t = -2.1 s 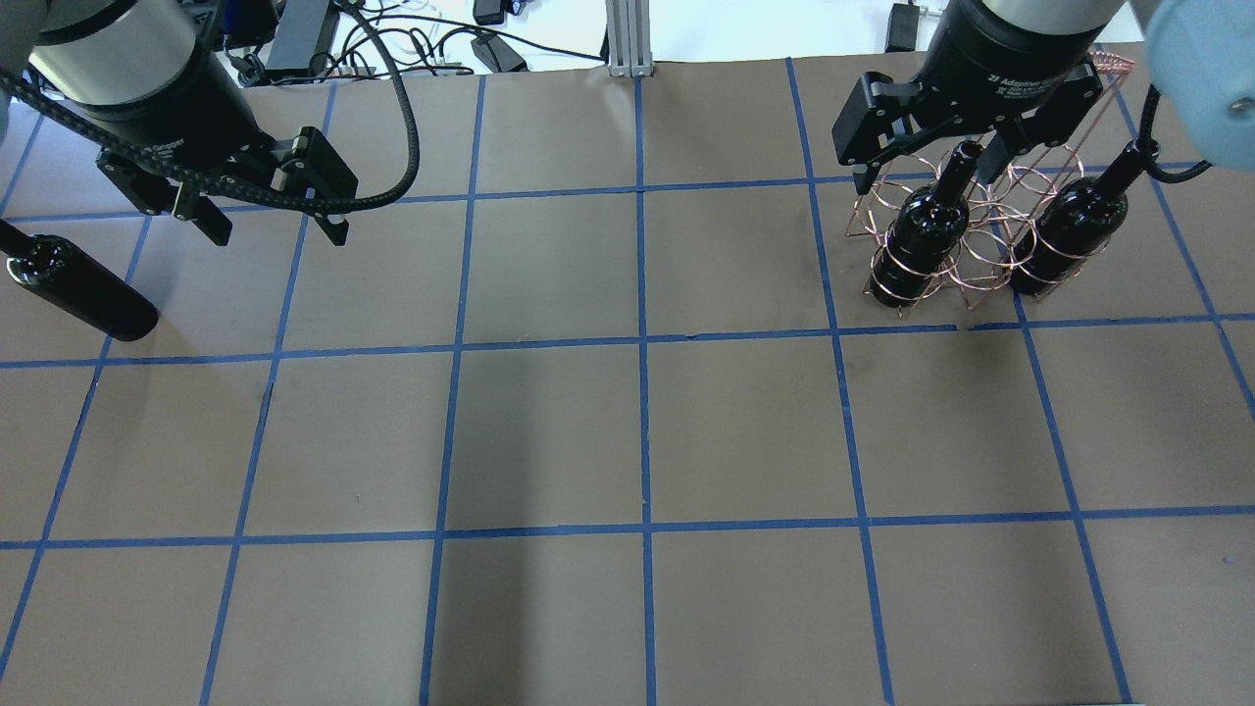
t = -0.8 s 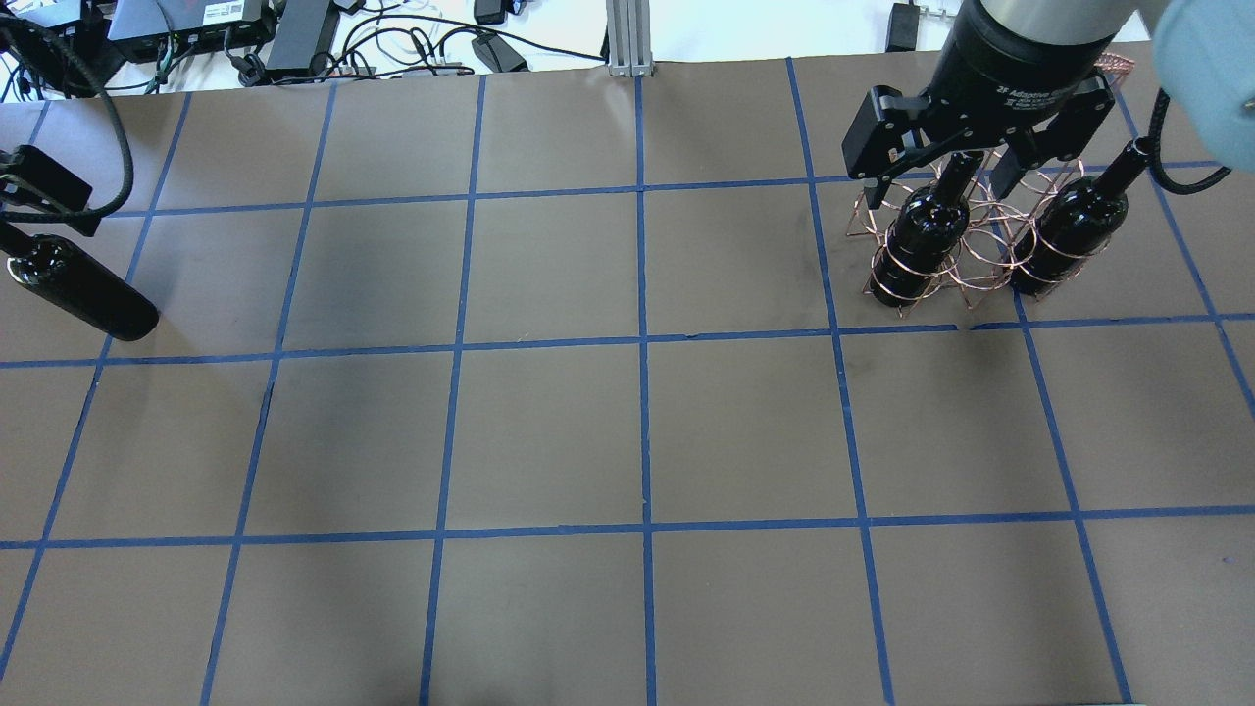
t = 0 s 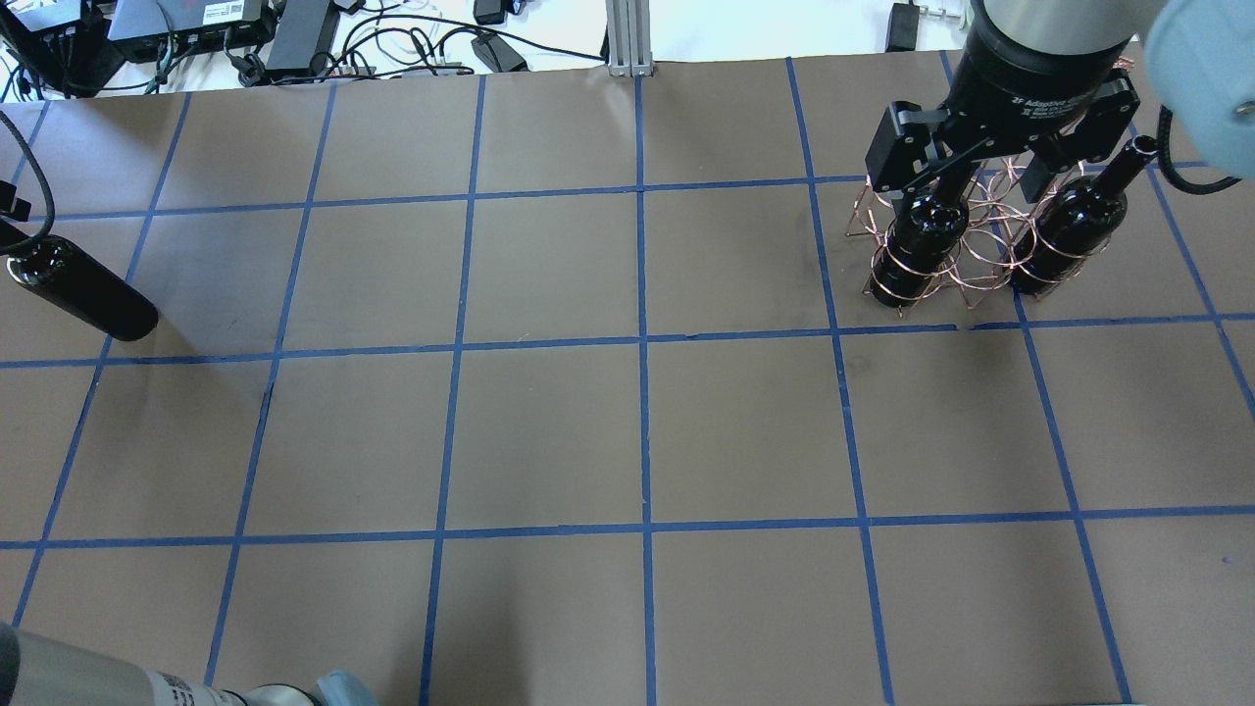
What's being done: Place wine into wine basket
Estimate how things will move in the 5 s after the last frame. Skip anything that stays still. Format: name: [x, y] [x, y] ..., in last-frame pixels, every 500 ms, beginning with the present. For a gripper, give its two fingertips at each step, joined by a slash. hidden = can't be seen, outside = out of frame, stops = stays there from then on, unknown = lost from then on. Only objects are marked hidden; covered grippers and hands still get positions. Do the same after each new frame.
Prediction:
dark wine bottle: [78, 284] [78, 284] [78, 284] [78, 284] [78, 284] [85, 282] [109, 272] [201, 294] [328, 343] [391, 404] [408, 418]
robot's left gripper: outside/[23, 211] outside/[20, 222] outside/[32, 218] outside/[40, 222] outside/[30, 235] outside/[22, 237] [25, 215]/[51, 215] [124, 229]/[153, 229] [268, 281]/[298, 279] [344, 343]/[375, 341] [363, 363]/[396, 356]
robot's right gripper: [902, 209]/[1022, 194] [895, 211]/[1014, 197] [877, 211]/[993, 200] [872, 211]/[987, 200] [872, 211]/[987, 200] [864, 219]/[975, 209] stops

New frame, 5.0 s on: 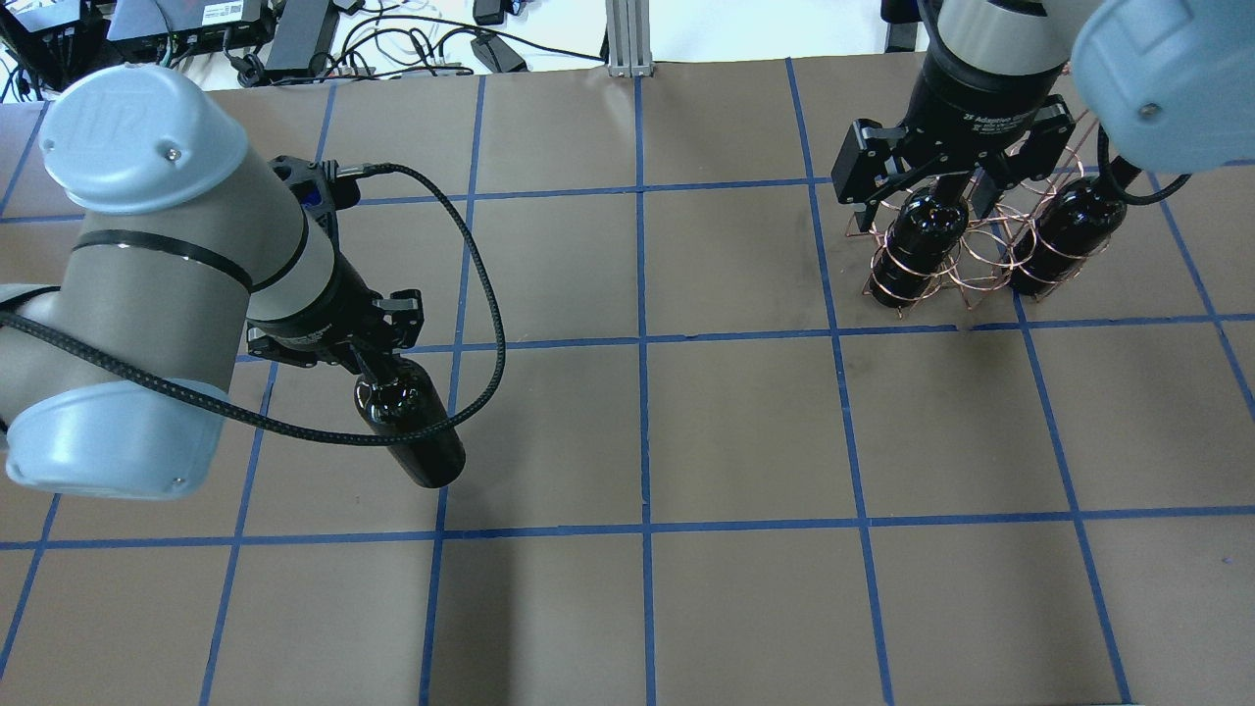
dark wine bottle: [408, 418] [427, 422] [439, 430] [438, 441] [437, 453] [437, 462] [437, 459] stops
robot's left gripper: [363, 363]/[395, 356] [377, 364]/[408, 351] [406, 395]/[436, 379] [408, 397]/[437, 380] [402, 414]/[431, 396] [397, 427]/[425, 409] [400, 421]/[428, 403] [390, 416]/[418, 398] stops

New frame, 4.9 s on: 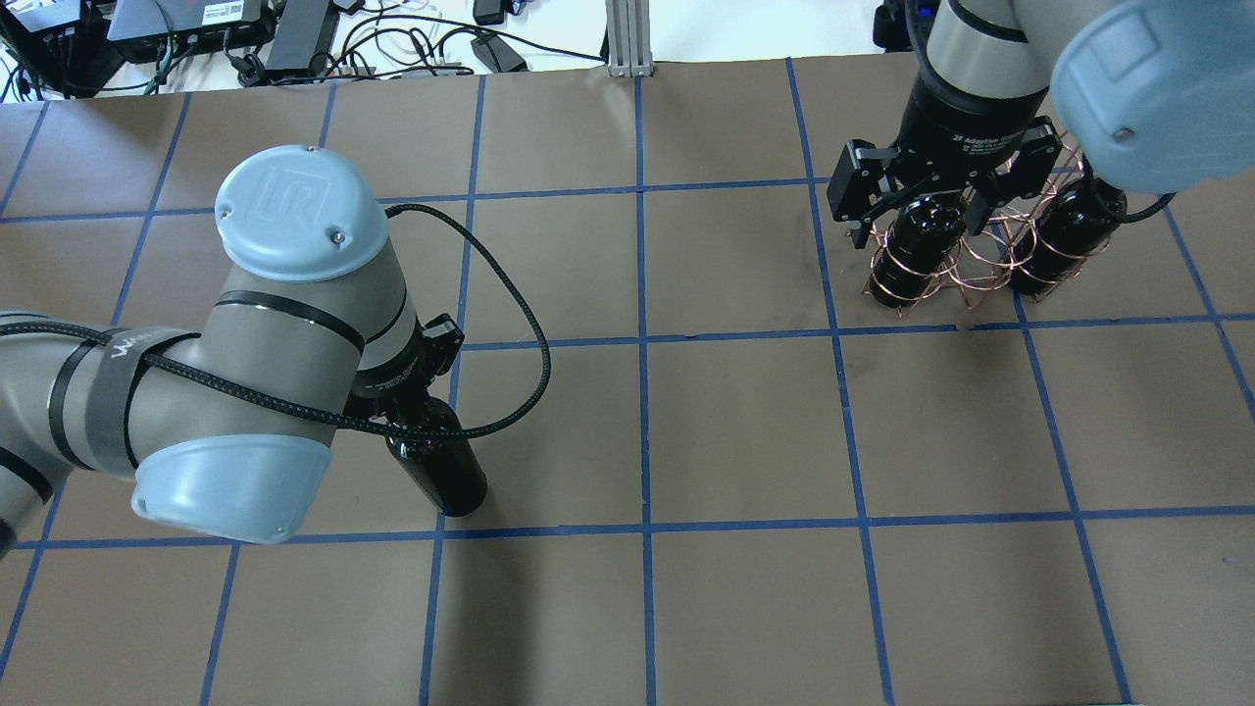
robot's left gripper: [392, 413]/[420, 395] [392, 414]/[420, 396] [387, 419]/[425, 394] [370, 424]/[435, 382] [309, 401]/[389, 362] [131, 326]/[239, 297] outside/[66, 250] outside outside/[32, 255] outside/[57, 253] outside/[6, 276]
robot's right gripper: [861, 239]/[966, 227] [860, 238]/[965, 227] [860, 238]/[965, 227] [860, 238]/[965, 227] [859, 239]/[965, 227] [865, 237]/[971, 225] [856, 197]/[964, 182] [742, 216]/[848, 196] [579, 250]/[691, 249] [460, 302]/[569, 309] [396, 339]/[499, 351]

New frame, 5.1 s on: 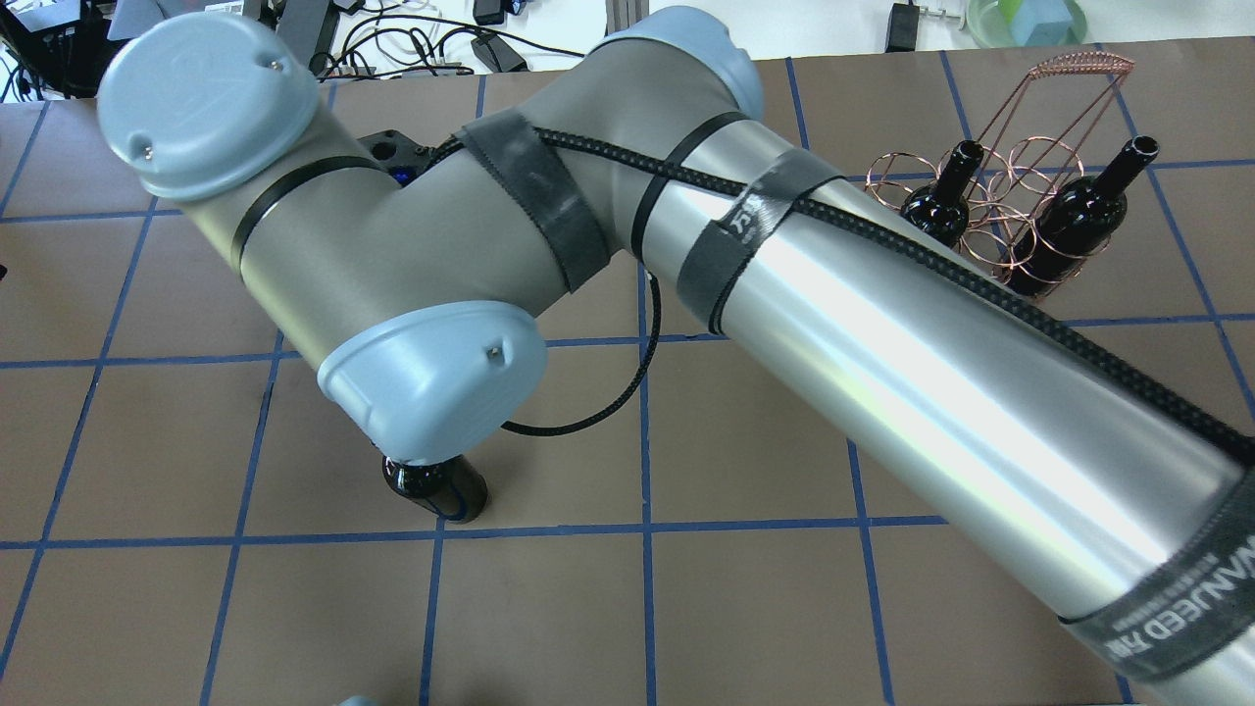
robot's right gripper: [384, 347]/[485, 359] [351, 385]/[450, 398] [343, 407]/[437, 419] [344, 428]/[433, 440] [351, 438]/[430, 449] [358, 444]/[422, 454] [360, 454]/[414, 462] [386, 467]/[386, 467] [374, 471]/[377, 471] [339, 460]/[408, 467] [351, 442]/[425, 445]

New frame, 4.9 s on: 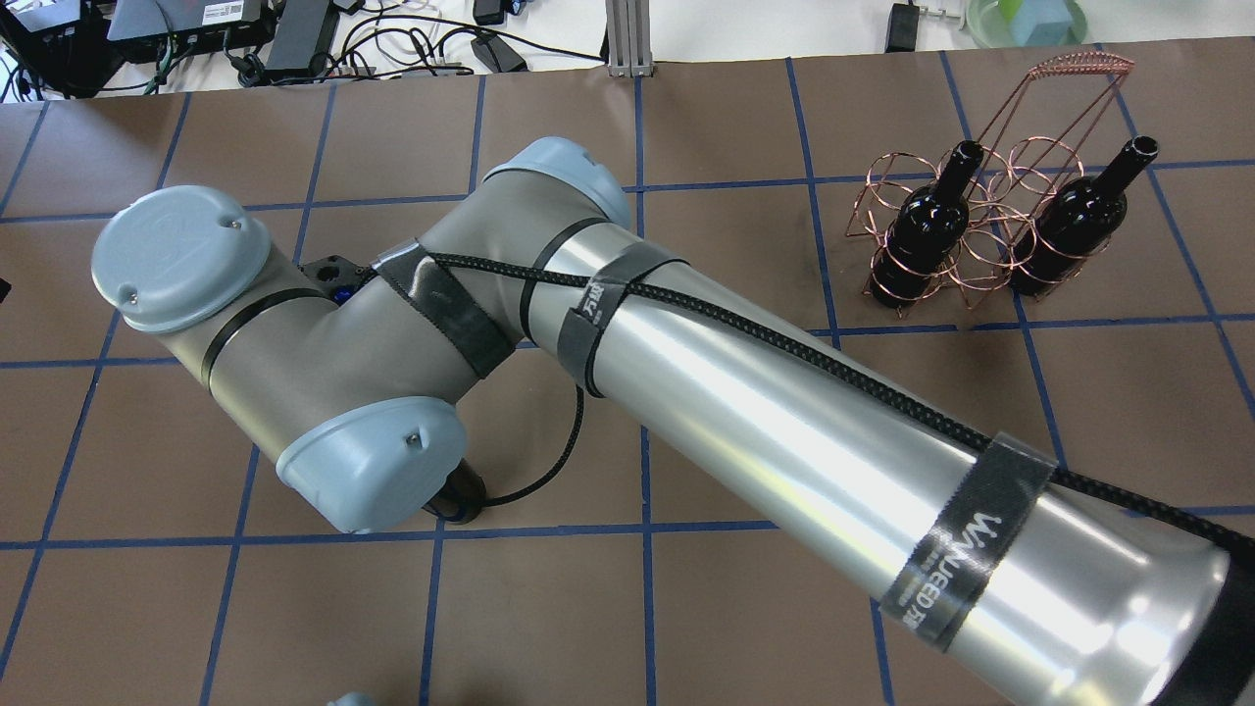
dark wine bottle: [429, 471] [429, 471] [469, 432] [514, 389] [625, 316] [823, 231] [987, 228] [1103, 211] [1089, 165] [1067, 140] [1049, 146]
robot's left gripper: outside/[0, 298] outside/[4, 302] outside/[5, 303] outside/[15, 297] [22, 262]/[118, 255] [166, 240]/[274, 232] [282, 210]/[388, 213] [307, 226]/[411, 227] [294, 236]/[398, 237] [267, 244]/[372, 242] [266, 253]/[371, 252]
robot's right gripper: [347, 448]/[420, 451] [356, 441]/[424, 444] [375, 444]/[408, 445] [416, 390]/[451, 391] [588, 263]/[628, 261] [825, 155]/[867, 145] [1015, 154]/[1059, 139] [1159, 132]/[1200, 115] [1155, 85]/[1192, 69] [1117, 67]/[1150, 52] [1095, 77]/[1126, 63]

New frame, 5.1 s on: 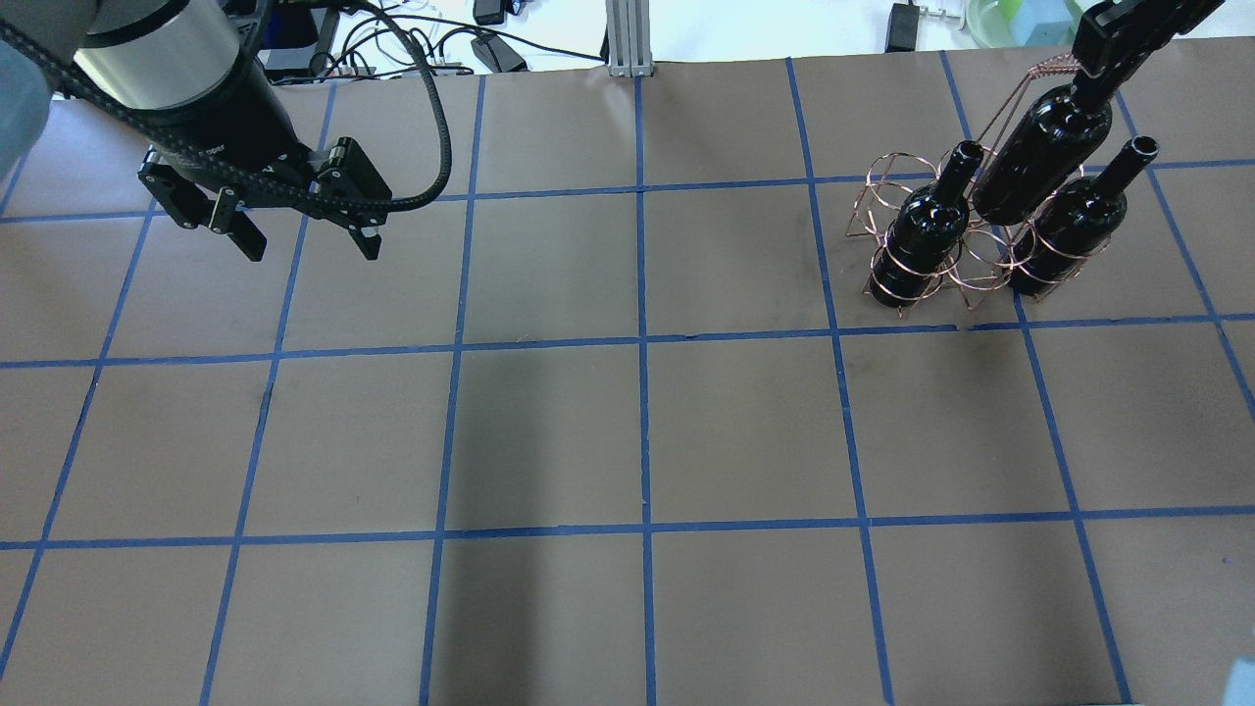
dark wine bottle: [1045, 149] [1038, 169] [1033, 181] [1029, 187] [1023, 193] [1016, 203] [1011, 211] [1003, 220] [996, 231] stops
robot's right gripper: [1091, 81]/[1122, 67] [1080, 102]/[1109, 89] [1073, 109]/[1102, 97] [1066, 113]/[1094, 101] [1058, 118]/[1084, 106] [1048, 129]/[1074, 118] [1040, 139]/[1066, 128] [1033, 149]/[1059, 138] [1024, 164]/[1049, 153] [1019, 175]/[1045, 165] [1034, 151]/[1102, 123]

